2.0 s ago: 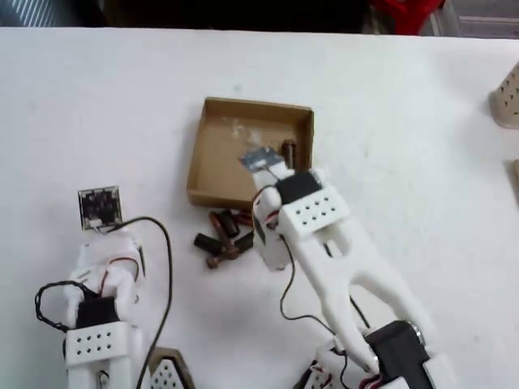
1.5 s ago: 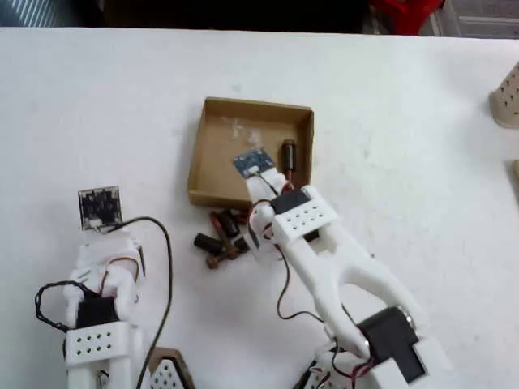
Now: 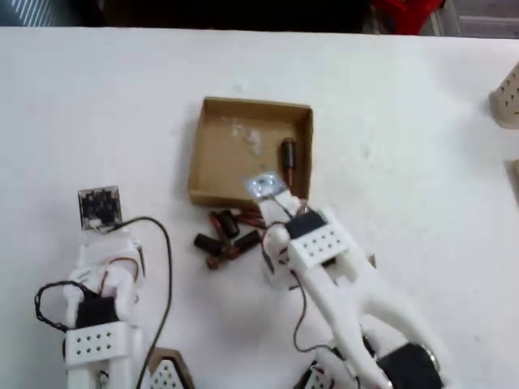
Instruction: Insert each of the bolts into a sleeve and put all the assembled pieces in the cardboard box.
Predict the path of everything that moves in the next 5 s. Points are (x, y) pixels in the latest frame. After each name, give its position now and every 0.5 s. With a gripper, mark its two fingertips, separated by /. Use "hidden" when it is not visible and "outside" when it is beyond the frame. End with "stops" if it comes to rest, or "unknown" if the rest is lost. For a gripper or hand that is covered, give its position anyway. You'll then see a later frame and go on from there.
bolt and sleeve assembly: (288, 163) (287, 163) (282, 163) (268, 165) (263, 165) stops
rusty bolt: (223, 235) (223, 235) (223, 235) (223, 235) hidden hidden hidden hidden hidden (213, 223) hidden
left gripper: (128, 271)/(120, 271) (128, 271)/(120, 271) (128, 264)/(120, 263) (151, 240)/(143, 239) (198, 248)/(195, 241) (206, 260)/(209, 244) (210, 262)/(214, 243) (220, 258)/(223, 242) (217, 254)/(218, 238) (200, 238)/(197, 222) (204, 240)/(200, 224)
right gripper: (278, 257)/(289, 251) (331, 252)/(342, 250) (363, 251)/(375, 251) (365, 252)/(377, 253) (372, 257)/(384, 259) stops

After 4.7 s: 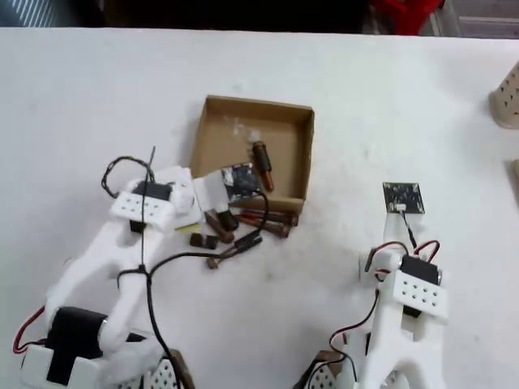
rusty bolt: (225, 255) (225, 255) hidden hidden hidden hidden (193, 233) (145, 226) (112, 219) stops
left gripper: (192, 229)/(187, 213) (212, 248)/(209, 231) (221, 255)/(212, 239) (227, 261)/(215, 245) (228, 263)/(218, 248) (226, 261)/(219, 250) (202, 247)/(198, 238) (147, 227)/(139, 226) (119, 217)/(107, 222) (127, 212)/(103, 217) (109, 212)/(92, 200)

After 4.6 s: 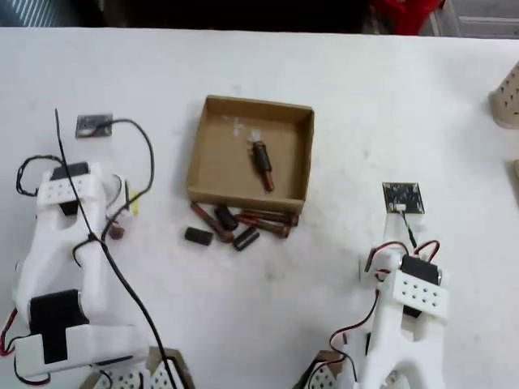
rusty bolt: (114, 218) (114, 218) (114, 218) (111, 217) (107, 216) (109, 216) (140, 216) (163, 191) (157, 195) stops
left gripper: (130, 211)/(101, 216) (104, 212)/(89, 196) (94, 213)/(91, 191) (103, 211)/(88, 196) (87, 205)/(72, 193) (108, 226)/(96, 210) (144, 227)/(141, 209) (174, 200)/(165, 185) (153, 206)/(149, 186) (149, 212)/(148, 187) (152, 208)/(152, 188)

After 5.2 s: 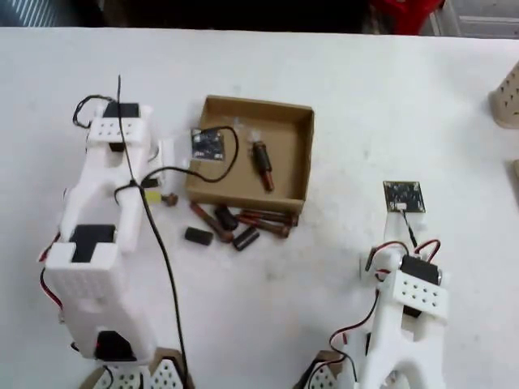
black sleeve: hidden hidden hidden hidden hidden hidden (259, 199) (240, 196) (234, 188) (229, 200) (223, 212)
rusty bolt: (156, 197) (159, 196) hidden (130, 198) (126, 236) (128, 237) (128, 237) (128, 237) (128, 237) hidden hidden
left gripper: (152, 203)/(152, 187) (162, 210)/(161, 188) (165, 200)/(159, 190) (136, 186)/(126, 185) (133, 222)/(122, 221) (135, 224)/(124, 223) (135, 224)/(124, 223) (135, 224)/(124, 223) (135, 224)/(124, 223) (135, 221)/(124, 220) (135, 219)/(125, 218)
right gripper: (374, 259)/(386, 262) (374, 259)/(386, 262) (374, 259)/(386, 262) (374, 259)/(386, 262) (351, 251)/(363, 251) (300, 232)/(311, 227) (254, 202)/(265, 195) (234, 200)/(247, 194) (226, 193)/(242, 186) (221, 205)/(236, 197) (215, 218)/(230, 208)

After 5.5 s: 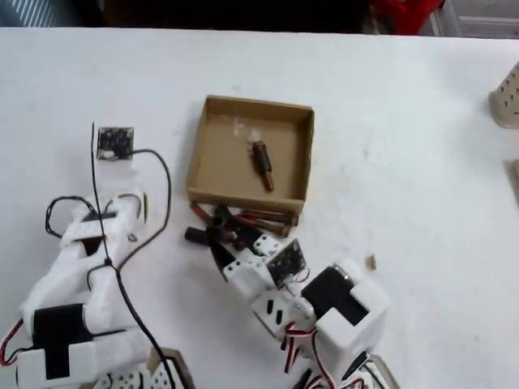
rusty bolt: hidden hidden (144, 148) (153, 142) (159, 142) (169, 147) (178, 149) (195, 159) (209, 174) (211, 177) (207, 167)
left gripper: (135, 216)/(125, 216) (136, 184)/(126, 184) (147, 149)/(136, 149) (160, 141)/(148, 143) (166, 143)/(154, 145) (177, 147)/(164, 150) (186, 150)/(173, 152) (203, 160)/(190, 162) (217, 177)/(204, 177) (219, 181)/(205, 180) (216, 170)/(202, 170)

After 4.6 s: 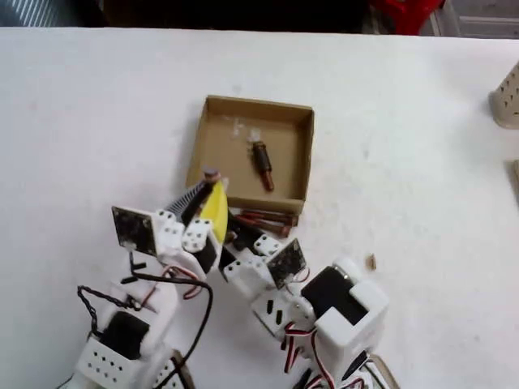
rusty bolt: (211, 177) (206, 165) (204, 160) (202, 156) (200, 152) (199, 149) (200, 144) (205, 143) (209, 145) (215, 149) (219, 151)
left gripper: (219, 181)/(205, 180) (216, 167)/(201, 168) (214, 162)/(199, 163) (212, 158)/(197, 159) (210, 153)/(195, 155) (209, 151)/(194, 152) (208, 147)/(194, 148) (213, 147)/(199, 147) (217, 148)/(204, 149) (223, 152)/(210, 152) (227, 154)/(213, 154)
right gripper: (210, 229)/(225, 217) (210, 229)/(225, 217) (212, 221)/(226, 210) (214, 213)/(227, 203) (216, 204)/(229, 196) (216, 204)/(229, 196) (216, 202)/(229, 194) (215, 200)/(228, 192) (214, 199)/(228, 190) (219, 196)/(232, 188) (221, 194)/(235, 186)

